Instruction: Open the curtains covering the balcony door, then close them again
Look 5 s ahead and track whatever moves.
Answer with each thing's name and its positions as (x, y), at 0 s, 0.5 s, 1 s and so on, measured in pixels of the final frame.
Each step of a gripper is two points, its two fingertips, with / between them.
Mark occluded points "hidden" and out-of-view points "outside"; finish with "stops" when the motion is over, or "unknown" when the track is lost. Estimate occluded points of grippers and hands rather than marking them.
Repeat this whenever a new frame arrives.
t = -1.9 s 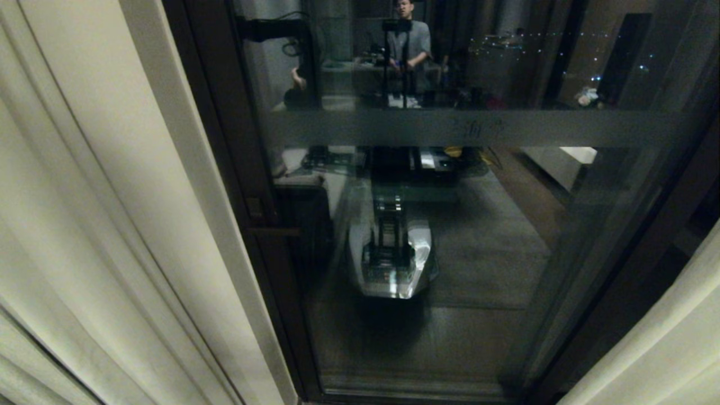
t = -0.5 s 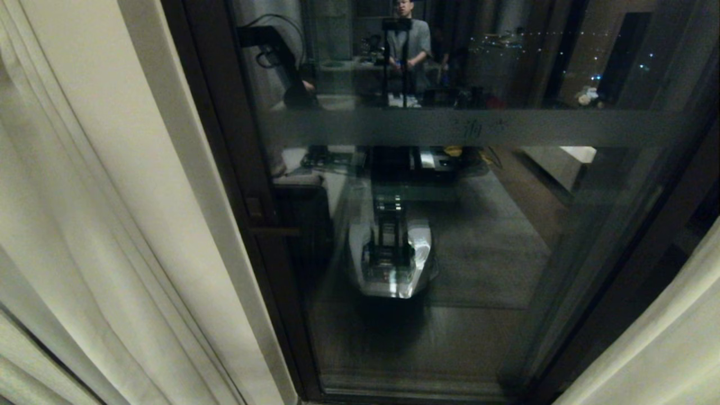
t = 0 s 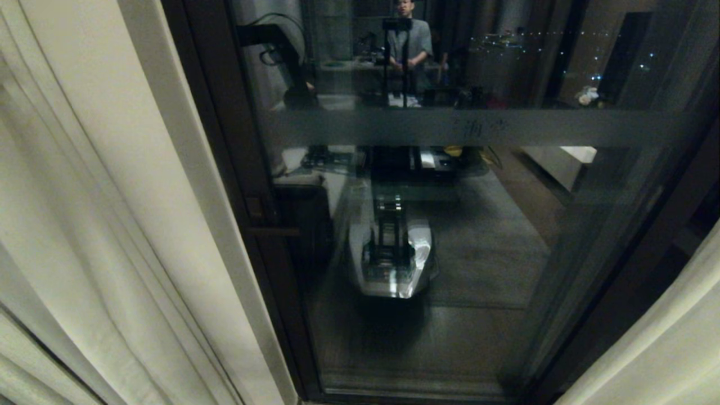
white sheer curtain: (80, 253) (81, 252) (87, 246) (97, 239) (110, 231) (125, 223) (130, 220) (130, 218) (129, 217) (128, 217) (124, 218)
white sheer curtain: (672, 349) (672, 349) (672, 349) (672, 349) (672, 349) (672, 349) (672, 349) (672, 349) (672, 349) (671, 344) (661, 321)
left gripper: outside outside (13, 21)/(10, 18) (20, 12)/(17, 8) (48, 5)/(44, 2) (85, 1)/(80, 1) (105, 0)/(99, 0) (115, 0)/(109, 0) (122, 2)/(116, 0) stops

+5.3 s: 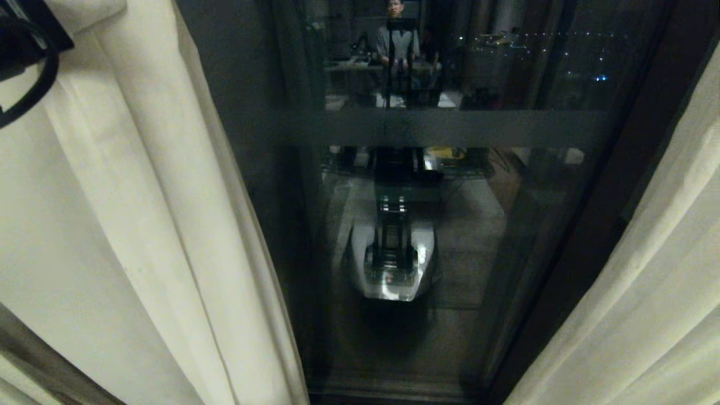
white sheer curtain: (655, 303) (634, 253) (610, 236) (586, 221) (557, 209) (525, 198) (488, 189) (472, 185) (468, 185) (466, 185) (474, 183)
left gripper: (126, 4)/(120, 0) (127, 4)/(121, 0) (122, 2)/(116, 0) (117, 0)/(111, 0) (118, 0)/(113, 0) (118, 0)/(112, 0) (102, 0)/(96, 0) (85, 0)/(80, 0) stops

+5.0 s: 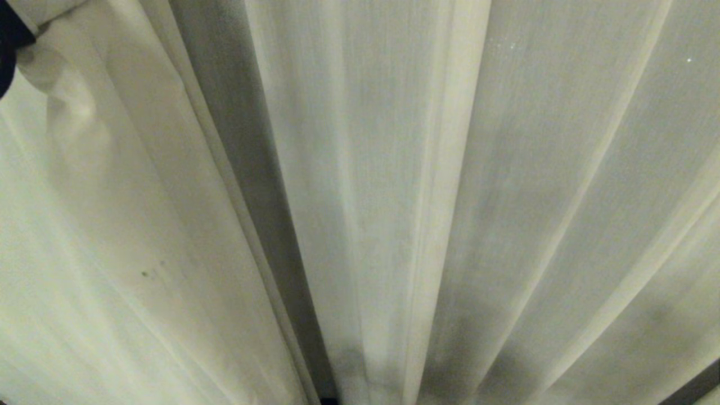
white sheer curtain: (122, 225) (123, 225) (126, 220) (145, 212) (153, 213) (134, 226) (110, 240) (91, 250) (77, 258) (74, 268) (71, 282)
white sheer curtain: (474, 183) (475, 183) (478, 185) (488, 188) (490, 188) (480, 184) (459, 183) (440, 183) (426, 183) (417, 183) (408, 184)
left gripper: (87, 0)/(81, 0) (87, 0)/(81, 0) (83, 0)/(78, 0) (114, 0)/(107, 0) (185, 3)/(178, 0) (110, 33)/(102, 36) (72, 53)/(63, 58) (77, 66)/(67, 72) (77, 77)/(67, 83) (51, 96)/(42, 101) (30, 137)/(21, 141)

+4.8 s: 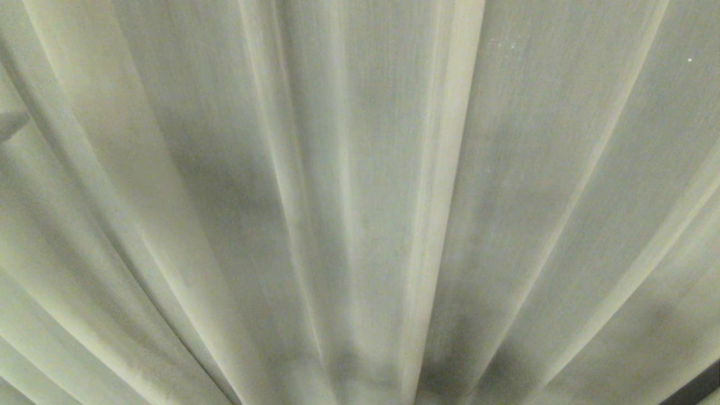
white sheer curtain: (73, 277) (68, 291) (64, 304) (60, 316) (63, 308) stops
white sheer curtain: (411, 183) (404, 184) stops
left gripper: (29, 116)/(20, 120) (30, 168)/(22, 173) (42, 236)/(36, 242) (72, 328)/(72, 334) outside outside outside outside outside outside outside

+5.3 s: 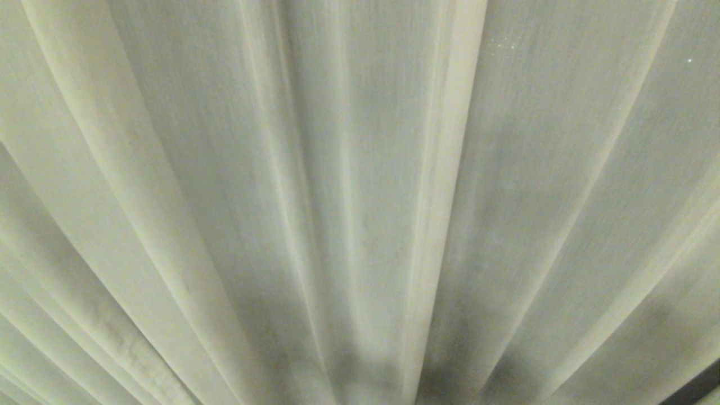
white sheer curtain: (65, 307) (65, 307) (65, 307) (65, 307) (65, 307) (65, 307) (65, 307) (65, 308) (60, 320) (51, 343) (46, 354)
white sheer curtain: (398, 186) (398, 186) (398, 186) (398, 186) (398, 186) (398, 186) (398, 186) (396, 186) (385, 189) (370, 194) (362, 197)

